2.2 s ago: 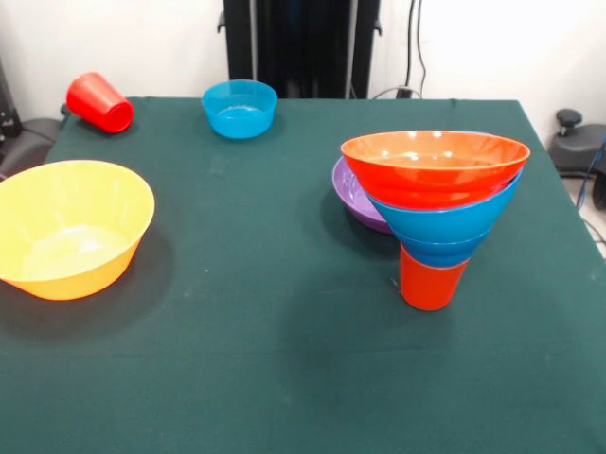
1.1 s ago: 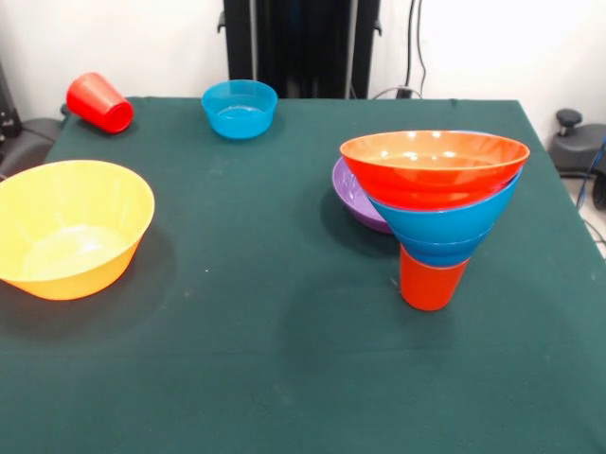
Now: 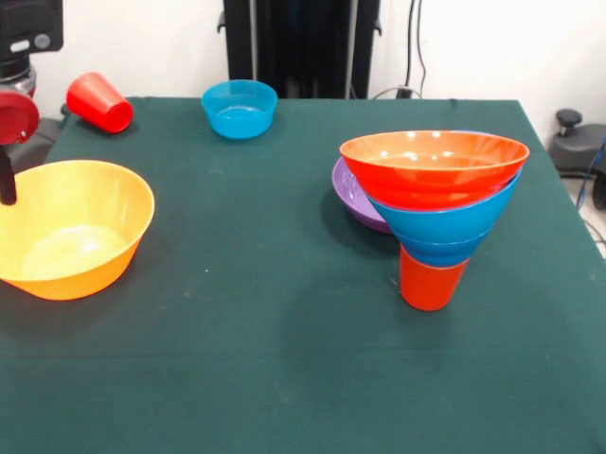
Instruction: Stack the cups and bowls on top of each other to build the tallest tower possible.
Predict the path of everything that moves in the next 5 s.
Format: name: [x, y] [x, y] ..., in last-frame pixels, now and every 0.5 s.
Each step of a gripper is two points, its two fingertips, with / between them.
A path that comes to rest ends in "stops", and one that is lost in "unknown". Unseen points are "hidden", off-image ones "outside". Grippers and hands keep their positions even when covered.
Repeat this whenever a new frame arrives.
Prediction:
gripper: [5, 198]/outside [17, 218]/[3, 196] [23, 205]/[8, 182] [9, 193]/outside [19, 205]/[3, 182] [116, 247]/[92, 224] [164, 284]/[138, 262] [167, 277]/[141, 255] [158, 246]/[133, 223] [151, 225]/[128, 203] [156, 223]/[133, 201]

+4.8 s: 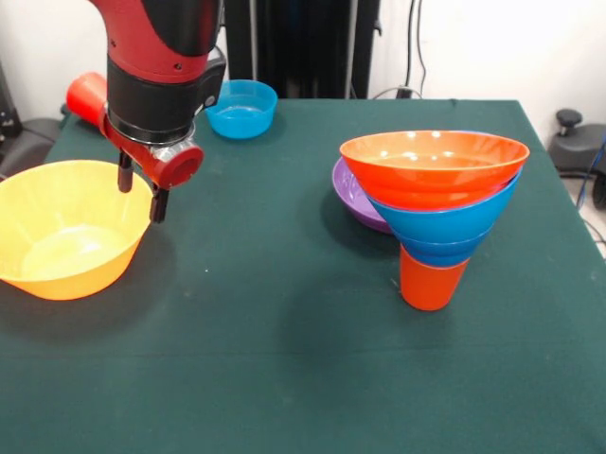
large yellow bowl: [69, 229] [69, 229] [71, 229] [79, 230] [80, 229] [53, 221] [31, 177] [38, 191] [69, 198] [139, 137] [171, 74]
gripper: [153, 220]/[130, 197] [164, 237]/[141, 216] [171, 243]/[147, 223] [169, 226]/[145, 205] [158, 211]/[134, 190] [130, 204]/[107, 182] [102, 205]/[102, 205] [94, 215]/[94, 215] [114, 218]/[114, 218] [164, 164]/[164, 164] [226, 71]/[226, 71]

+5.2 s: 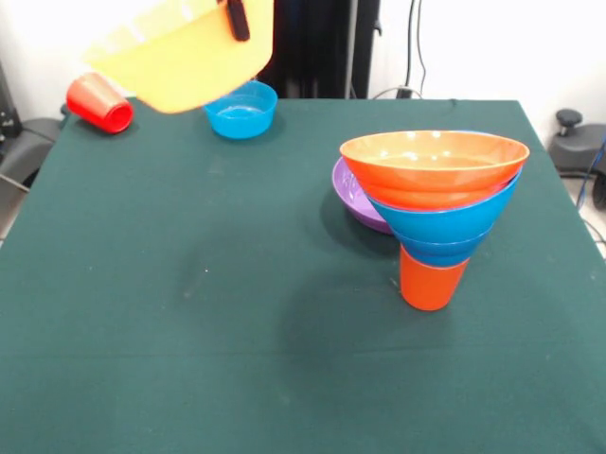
large yellow bowl: [184, 49] [190, 55] [214, 90] [248, 142] [279, 164] [318, 146] [298, 103] [258, 71] [208, 202] [188, 328] [199, 322]
orange bowl: [435, 170] [435, 170] [435, 170] [435, 169] [453, 159] [483, 144] [580, 168] hidden hidden hidden hidden
large blue bowl: [441, 200] [441, 200] [441, 200] [441, 200] [455, 193] [497, 171] [548, 198] [564, 231] [562, 236] stops
small blue bowl: [440, 238] [440, 238] [440, 238] [440, 238] [449, 230] [490, 221] [544, 281] [535, 331] [516, 343] [517, 342] [519, 338]
orange cup: [432, 274] [432, 274] [432, 274] [432, 274] [437, 269] [456, 256] [476, 270] [462, 300] [447, 316] [449, 313] [452, 309]
shallow purple bowl: [399, 188] [399, 188] [399, 188] [399, 188] [399, 188] [415, 183] [415, 187] [400, 193] stops
gripper: [234, 43]/[234, 43] [227, 22]/[227, 22] [277, 79]/[277, 79] [331, 159]/[331, 159] [353, 189]/[353, 189] [375, 173]/[375, 173] [339, 126]/[339, 126] [287, 75]/[287, 75] [226, 83]/[218, 61] [189, 80]/[177, 46] [46, 0]/outside

